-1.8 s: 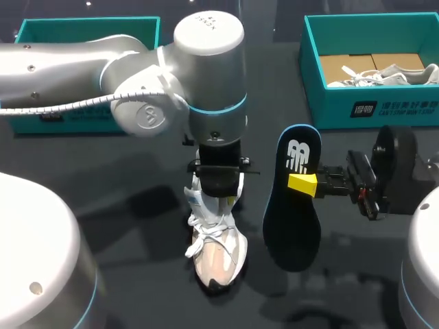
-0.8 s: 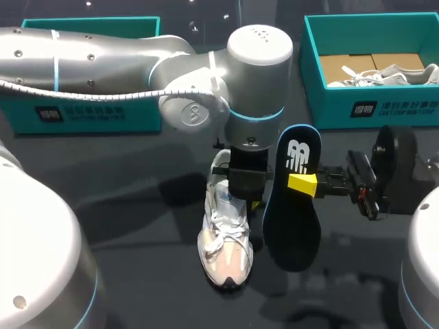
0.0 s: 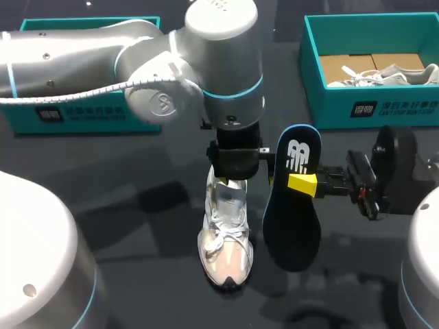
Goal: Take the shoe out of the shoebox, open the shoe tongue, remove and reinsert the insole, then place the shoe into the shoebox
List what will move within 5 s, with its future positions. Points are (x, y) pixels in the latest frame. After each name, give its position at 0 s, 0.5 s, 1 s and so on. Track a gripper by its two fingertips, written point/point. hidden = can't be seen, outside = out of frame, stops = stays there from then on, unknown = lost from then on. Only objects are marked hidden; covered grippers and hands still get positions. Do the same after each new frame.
black and blue insole: (294, 199) (294, 199) (299, 193) (305, 186) (311, 176) (316, 155) (318, 134) (309, 114) (300, 112) (281, 110) (274, 110)
robot's left gripper: (268, 182)/(229, 183) (256, 163)/(217, 169) (260, 145)/(225, 158) (252, 129)/(223, 150) (243, 111)/(225, 139) (237, 106)/(227, 138) (234, 96)/(228, 129) (233, 88)/(228, 121) (234, 89)/(229, 121) (243, 91)/(239, 121) (248, 95)/(244, 118)
robot's right gripper: (287, 182)/(287, 180) (287, 182)/(287, 180) (287, 182)/(287, 180) (287, 182)/(287, 180) (311, 151)/(311, 149) (311, 135)/(310, 134) (317, 108)/(317, 108) (304, 81)/(304, 81) (294, 78)/(294, 79) (274, 79)/(274, 81) (261, 79)/(261, 81)

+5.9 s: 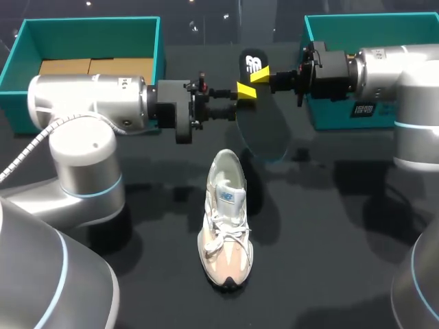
black and blue insole: (261, 110) (259, 111) (257, 112) (255, 108) (230, 117) (213, 112) (209, 101) (210, 75) (215, 71) (217, 85) (219, 101)
robot's left gripper: (255, 97)/(253, 109) (258, 97)/(256, 106) (260, 100)/(259, 104) (257, 101)/(257, 103) (233, 108)/(233, 110) (218, 112)/(218, 114) (216, 105)/(216, 108) (212, 89)/(212, 91) (217, 89)/(217, 90) (221, 93)/(221, 93) (224, 102)/(224, 101)
robot's right gripper: (250, 80)/(250, 82) (248, 81)/(248, 83) (246, 82)/(246, 84) (247, 79)/(247, 87) (267, 80)/(262, 107) (281, 86)/(276, 113) stops

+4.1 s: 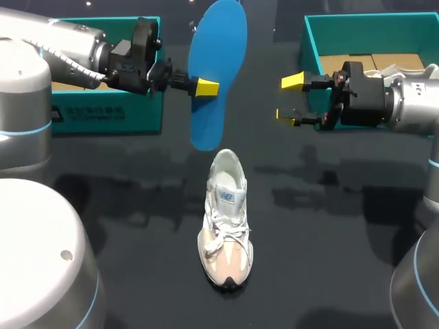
black and blue insole: (216, 71) (217, 88) (219, 105) (226, 113) (233, 119) (235, 120) stops
robot's left gripper: (218, 88)/(218, 89) (222, 95)/(222, 94) (225, 104)/(225, 102) (232, 111)/(232, 109) (240, 115)/(240, 113) stops
robot's right gripper: (281, 86)/(276, 113) (281, 86)/(276, 113) (281, 86)/(276, 113) (276, 88)/(278, 113) (273, 85)/(285, 109) (261, 78)/(286, 100) (238, 70)/(276, 89) (212, 68)/(258, 78) (201, 73)/(250, 76) (196, 74)/(245, 74) (207, 70)/(256, 74)

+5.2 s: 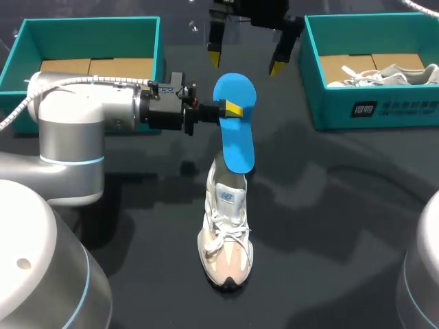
black and blue insole: (236, 121) (236, 121) (236, 121) (236, 121) (235, 116) (228, 94) (221, 71) (215, 56) (209, 57) (206, 70) (207, 84)
robot's left gripper: (242, 115)/(242, 113) (242, 115)/(242, 113) (242, 115)/(242, 114) (242, 115)/(242, 114) (242, 115)/(242, 113) (240, 102)/(240, 101) (229, 81)/(230, 81) (224, 70)/(224, 71) (219, 74)/(219, 76) (215, 80)/(215, 83) (215, 82)/(216, 84)
robot's right gripper: (217, 67)/(265, 75) (237, 70)/(281, 84) (251, 77)/(288, 99) (256, 87)/(283, 113) (260, 94)/(274, 124) (264, 98)/(270, 129) stops

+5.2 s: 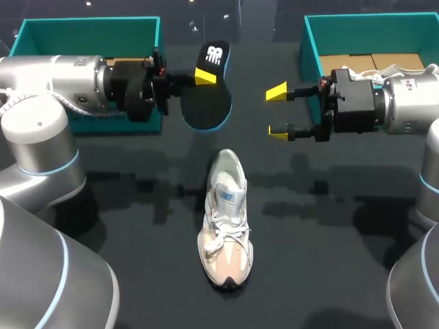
black and blue insole: (207, 90) (206, 92) (210, 94) (221, 93) (224, 90) (228, 88) (230, 88) (231, 88) (230, 87) (229, 87) (229, 91)
robot's left gripper: (215, 83)/(215, 85) (214, 86)/(214, 88) (218, 88)/(218, 89) (227, 85)/(227, 86) (231, 81)/(231, 83) (235, 80)/(235, 81) (237, 81)/(236, 82) (236, 81)/(236, 82) (236, 81)/(236, 82) (234, 81)/(234, 83) (232, 81)/(232, 88)
robot's right gripper: (265, 99)/(268, 129) (265, 98)/(268, 129) (263, 100)/(266, 128) (247, 93)/(253, 119) (239, 94)/(242, 108) (233, 94)/(235, 104) (230, 92)/(232, 101) (227, 91)/(229, 100) (225, 93)/(226, 99) (221, 97)/(222, 99) (221, 98)/(221, 99)

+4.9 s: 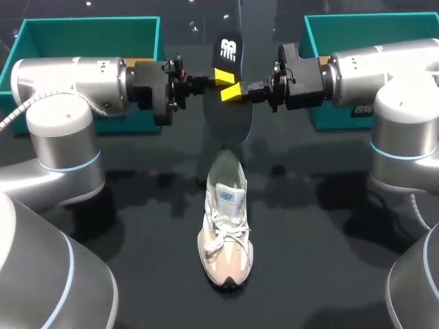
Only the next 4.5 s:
black and blue insole: (228, 91) (236, 92) (237, 92) (239, 92) (248, 83) (254, 87) (252, 90) (248, 93) (241, 96) (236, 98)
robot's left gripper: (233, 82)/(233, 85) (213, 79)/(208, 106) (201, 81)/(192, 113) (200, 80)/(191, 113) (196, 86)/(187, 127) (190, 101)/(186, 143) (180, 120)/(178, 156) (177, 136)/(171, 168) (181, 138)/(174, 171) (185, 146)/(176, 178)
robot's right gripper: (221, 98)/(221, 99) (229, 100)/(230, 101) (232, 100)/(232, 101) (232, 99)/(232, 101) (241, 97)/(242, 97) (246, 104)/(246, 104) (246, 111)/(246, 111) (240, 111)/(240, 111) (236, 113)/(236, 113) (226, 117)/(226, 117)

